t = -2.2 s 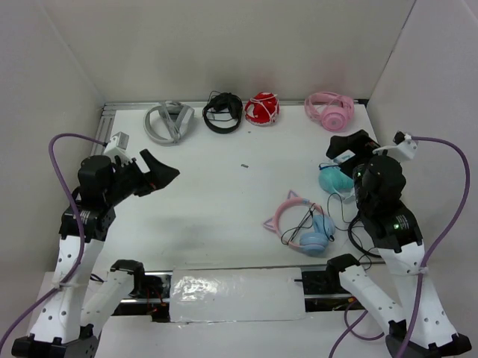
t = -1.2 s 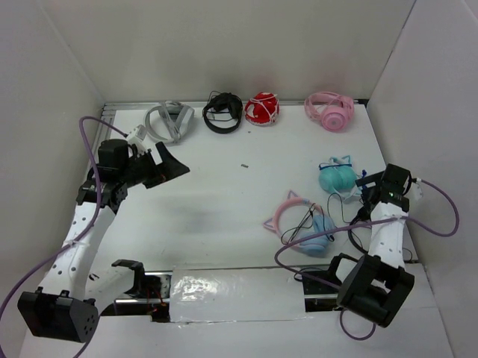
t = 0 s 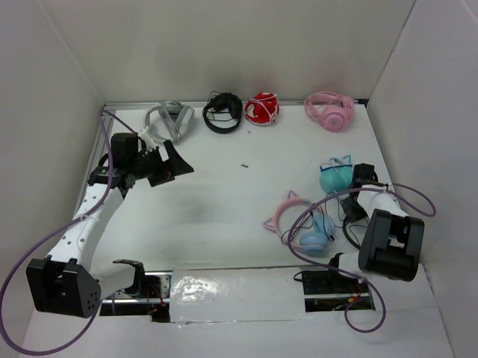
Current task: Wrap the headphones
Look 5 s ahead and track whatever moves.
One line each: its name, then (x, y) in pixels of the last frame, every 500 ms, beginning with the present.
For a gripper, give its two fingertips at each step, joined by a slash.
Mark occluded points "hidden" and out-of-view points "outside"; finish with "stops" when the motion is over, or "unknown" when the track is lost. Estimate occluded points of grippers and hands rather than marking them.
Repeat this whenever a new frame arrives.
black wired headphones: (362, 222) (363, 205) (352, 159) (257, 121) (249, 138) (250, 144) (246, 147) (227, 125) (214, 105) (207, 112) (189, 103)
robot's left gripper: (174, 177)/(192, 169) (175, 172)/(193, 166) (189, 168)/(200, 173) (206, 171)/(216, 183) (224, 159)/(243, 165) (240, 158)/(247, 160) (234, 159)/(241, 160) (211, 132)/(219, 133) (201, 122)/(207, 126) (196, 128)/(201, 134) (183, 119)/(190, 121)
robot's right gripper: (347, 213)/(351, 221) (364, 195)/(364, 196) (332, 150)/(334, 151) (241, 119)/(242, 120) (237, 124)/(238, 126) (239, 128)/(239, 130) (247, 114)/(255, 139) (275, 138)/(298, 143) (269, 180)/(293, 171) (272, 164)/(273, 164) (303, 101)/(303, 101)

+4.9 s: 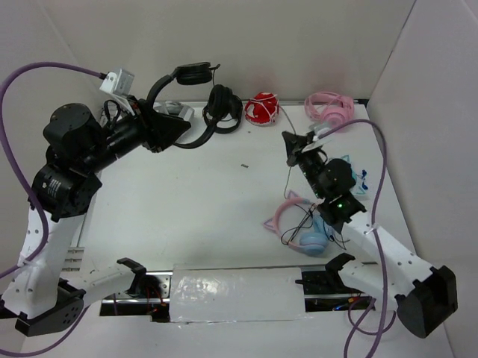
black wired headphones: (193, 103) (181, 102) (174, 102) (168, 103) (176, 107) (203, 116) (191, 111) (211, 141) (237, 172) (254, 191) (259, 200)
robot's left gripper: (184, 119)/(191, 122) (174, 120)/(181, 121) (169, 120)/(176, 121) (162, 121)/(169, 122) (175, 119)/(181, 120) (199, 132)/(203, 134) (186, 125)/(192, 124) (200, 149)/(206, 149) (225, 179)/(230, 182) (241, 198)/(245, 203) (245, 206)/(248, 212)
robot's right gripper: (284, 131)/(284, 131) (324, 62)/(324, 62) outside (275, 90)/(275, 90) (247, 166)/(247, 166) (234, 169)/(234, 169) (223, 202)/(223, 202) (251, 175)/(251, 175) (251, 152)/(251, 152) (256, 134)/(256, 134) (271, 120)/(272, 118)

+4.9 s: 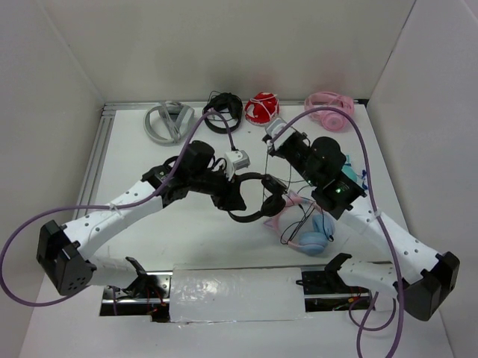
black wired headphones: (258, 198) (262, 210) (263, 197) (264, 173) (257, 153) (242, 121) (200, 103) (194, 124) (210, 155) (235, 188) (250, 211)
robot's left gripper: (244, 203)/(247, 208) (250, 219)/(251, 225) (250, 204)/(250, 212) (249, 177)/(248, 188) (243, 159)/(243, 170) (226, 130)/(231, 137) (185, 115)/(191, 115) (177, 134)/(182, 132) (198, 182)/(203, 180) (224, 197)/(229, 197) (240, 222)/(244, 226)
robot's right gripper: (270, 122)/(270, 122) (270, 120)/(270, 119) (252, 145)/(252, 145) (228, 155)/(229, 154) (220, 166)/(220, 166) (247, 179)/(247, 179) (273, 179)/(273, 179) (281, 180)/(281, 180) (263, 145)/(263, 145) (242, 141)/(242, 141) (260, 129)/(260, 129)

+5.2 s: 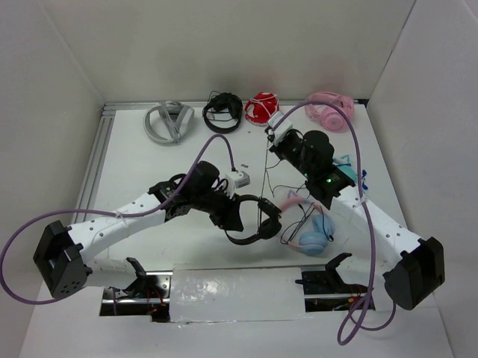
black wired headphones: (255, 219) (262, 209) (267, 168) (252, 131) (187, 97) (170, 102) (169, 106) (201, 162) (234, 197) (255, 230) (256, 245)
robot's left gripper: (240, 225)/(244, 229) (248, 216)/(250, 223) (256, 174)/(256, 183) (245, 144)/(248, 153) (179, 101)/(183, 103) (165, 113)/(168, 113) (164, 117)/(167, 115) (195, 177)/(200, 175) (226, 205)/(232, 206) (244, 240)/(248, 244) (244, 253)/(246, 259)
robot's right gripper: (268, 132)/(268, 132) (255, 147)/(255, 147) (227, 170)/(227, 170) (217, 191)/(218, 191) (239, 213)/(239, 213) (274, 188)/(274, 188) (287, 185)/(287, 185) (284, 161)/(284, 161) (275, 141)/(275, 141) (280, 124)/(280, 124) (269, 138)/(269, 138)

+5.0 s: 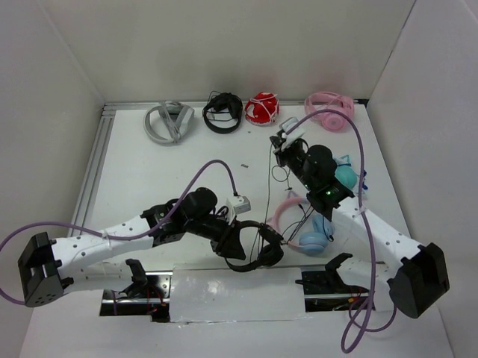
black wired headphones: (255, 245) (262, 232) (260, 174) (236, 137) (211, 115) (209, 137) (239, 191) (256, 218) (260, 224) (264, 227) (272, 209)
robot's left gripper: (244, 252)/(246, 257) (250, 239)/(251, 245) (248, 181)/(248, 189) (232, 153)/(234, 161) (197, 113)/(203, 115) (199, 143)/(205, 143) (231, 199)/(236, 201) (247, 227)/(251, 231) (251, 231)/(254, 236) (254, 235)/(256, 241) (261, 219)/(261, 226)
robot's right gripper: (271, 137)/(271, 137) (249, 166)/(249, 166) (227, 176)/(227, 176) (225, 188)/(225, 188) (251, 192)/(251, 192) (268, 178)/(268, 178) (267, 162)/(267, 162) (265, 158)/(265, 158) (282, 148)/(282, 148) (264, 160)/(264, 160) (253, 178)/(254, 177)

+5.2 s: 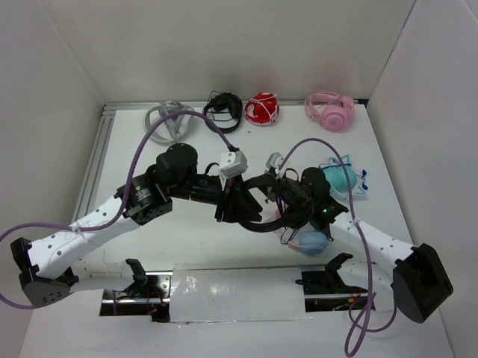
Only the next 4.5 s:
black wired headphones: (274, 203) (268, 185) (251, 160) (234, 151) (236, 177) (242, 199) (245, 207) (243, 205) (240, 204) (238, 202)
robot's left gripper: (263, 210)/(263, 218) (257, 195)/(259, 204) (240, 160)/(247, 165) (217, 158)/(223, 158) (231, 188)/(236, 189) (236, 210)/(241, 211) (240, 222)/(244, 222) (228, 221)/(245, 221) (218, 216)/(236, 215) (207, 213)/(226, 213)
robot's right gripper: (250, 180)/(250, 179) (249, 185)/(250, 184) (255, 189)/(255, 189) (261, 185)/(261, 185) (251, 185)/(251, 185) (255, 195)/(255, 195) (258, 207)/(258, 207) (252, 203)/(252, 203) (247, 204)/(247, 204) (240, 199)/(240, 199)

